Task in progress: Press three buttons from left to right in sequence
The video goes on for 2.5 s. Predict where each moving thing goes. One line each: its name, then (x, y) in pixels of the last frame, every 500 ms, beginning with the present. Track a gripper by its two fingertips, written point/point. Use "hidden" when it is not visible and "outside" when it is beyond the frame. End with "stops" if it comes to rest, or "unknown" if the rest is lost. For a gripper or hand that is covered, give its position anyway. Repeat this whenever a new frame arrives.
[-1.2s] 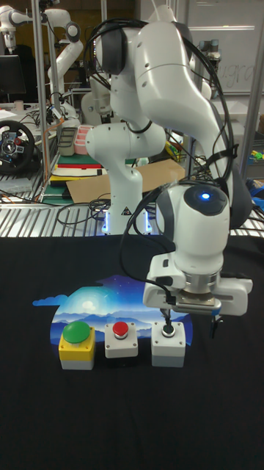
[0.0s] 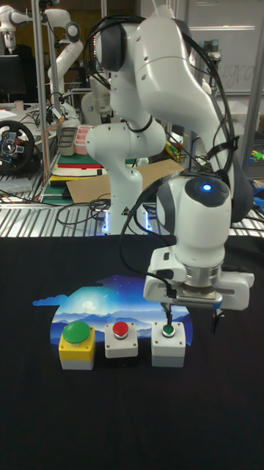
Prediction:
robot gripper: (170, 327)/(213, 333) (167, 318)/(212, 324) (164, 308)/(211, 314) (161, 300)/(208, 305) (156, 291)/(203, 293) (151, 283)/(199, 284)

